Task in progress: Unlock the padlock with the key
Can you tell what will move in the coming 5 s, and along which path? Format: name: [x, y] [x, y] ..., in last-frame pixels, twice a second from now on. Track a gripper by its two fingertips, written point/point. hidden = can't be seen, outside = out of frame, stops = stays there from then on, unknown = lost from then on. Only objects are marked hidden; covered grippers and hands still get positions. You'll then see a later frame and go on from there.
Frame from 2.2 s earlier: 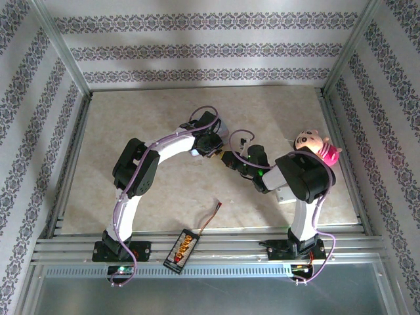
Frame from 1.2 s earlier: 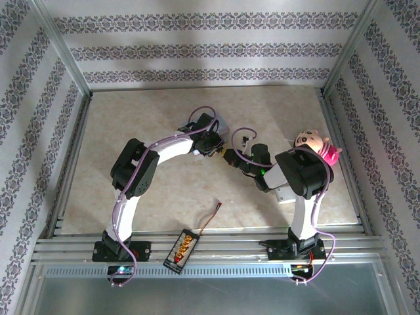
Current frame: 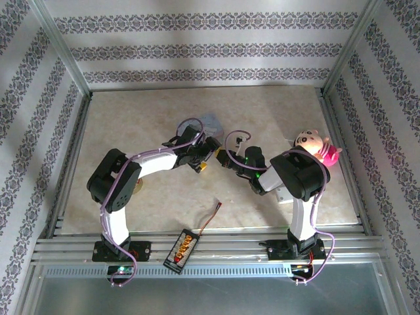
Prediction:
robot's left gripper: [206, 164]/[218, 149] [200, 158]/[209, 148] [205, 146]/[213, 137] [209, 147]/[216, 140] [212, 146]/[216, 141] [211, 147]/[214, 143] [212, 147]/[215, 143] [212, 147]/[213, 144] [212, 145]/[212, 144] [212, 146]/[212, 145] [213, 148]/[214, 148]
robot's right gripper: [217, 152]/[217, 152] [219, 148]/[219, 148] [220, 147]/[220, 147] [219, 148]/[219, 148] [219, 148]/[219, 148] [219, 148]/[219, 148] [219, 148]/[219, 148] [219, 150]/[219, 150] [218, 149]/[218, 149] [222, 148]/[224, 152] [222, 151]/[227, 151]

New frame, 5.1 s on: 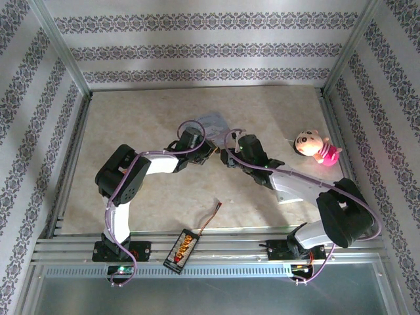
robot's left gripper: [214, 149]/[215, 149] [215, 150]/[215, 150] [215, 150]/[215, 149] [215, 150]/[215, 149] [215, 150]/[216, 150] [215, 150]/[215, 149] [215, 150]/[215, 149] [216, 150]/[216, 149] [215, 149]/[216, 149] [212, 153]/[218, 145] [204, 159]/[216, 144]

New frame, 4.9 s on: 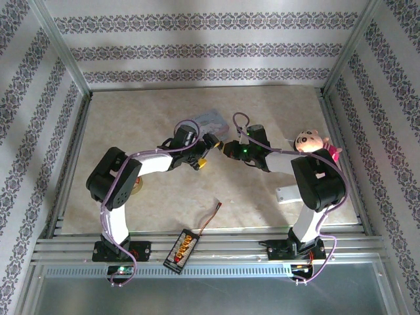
small black padlock: [220, 145] [221, 146] [221, 150] stops
small silver key on a ring: [224, 150] [224, 152] [224, 154] stops
robot's left gripper: [206, 160]/[217, 144] [194, 151]/[209, 137] [172, 139]/[193, 130] [169, 137]/[191, 133] [171, 141]/[193, 137] stops
robot's right gripper: [223, 149]/[223, 149] [224, 151]/[224, 151] [224, 155]/[224, 155] [224, 157]/[224, 157] [224, 162]/[224, 162] [224, 160]/[224, 160] [224, 161]/[224, 161] [224, 160]/[224, 160] [224, 158]/[224, 158] stops

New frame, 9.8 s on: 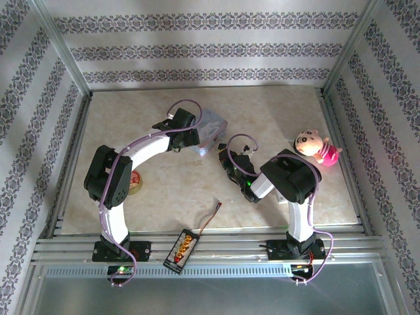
small black padlock: [222, 146] [222, 146] [221, 145] [221, 143] [221, 142] [221, 141] [221, 140] [219, 136] [227, 140] [232, 138] [237, 136]
small silver key on a ring: [224, 152] [224, 151] [224, 150] [223, 149] [223, 148] [224, 147] [223, 145] [220, 142] [228, 146] [233, 143] [238, 141]
robot's right gripper: [222, 151]/[222, 151] [222, 152]/[222, 152] [221, 150]/[221, 150] [221, 148]/[221, 148] [223, 146]/[223, 146] [223, 145]/[223, 145] [222, 144]/[222, 144] [220, 141]/[220, 141] [228, 145]/[228, 145] [230, 141]/[230, 141] [238, 143]/[238, 143]

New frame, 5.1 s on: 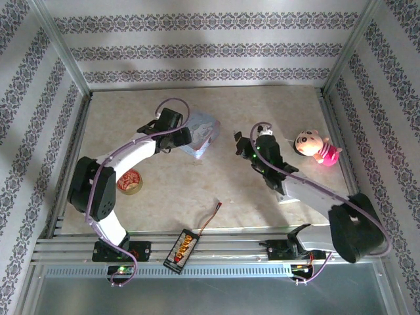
small black padlock: [238, 136] [239, 146] [243, 153] [248, 155] stops
small silver key on a ring: [240, 140] hidden hidden [248, 151] hidden [250, 151] stops
robot's left gripper: [167, 142]/[185, 138] [165, 144]/[186, 137] [164, 147]/[184, 140] [165, 148]/[185, 140] [168, 148]/[186, 139] [170, 147]/[185, 139] [176, 149]/[186, 143] [180, 143]/[187, 139] [181, 136]/[187, 133] [179, 137]/[189, 131] [144, 130]/[165, 121]
robot's right gripper: [240, 141]/[240, 141] [249, 154]/[249, 154] [245, 152]/[245, 152] [250, 159]/[250, 159] [250, 158]/[257, 161] [215, 118]/[234, 120] [205, 119]/[217, 119] [213, 123]/[219, 123] [220, 134]/[224, 134] [219, 138]/[227, 139] [236, 133]/[258, 136]

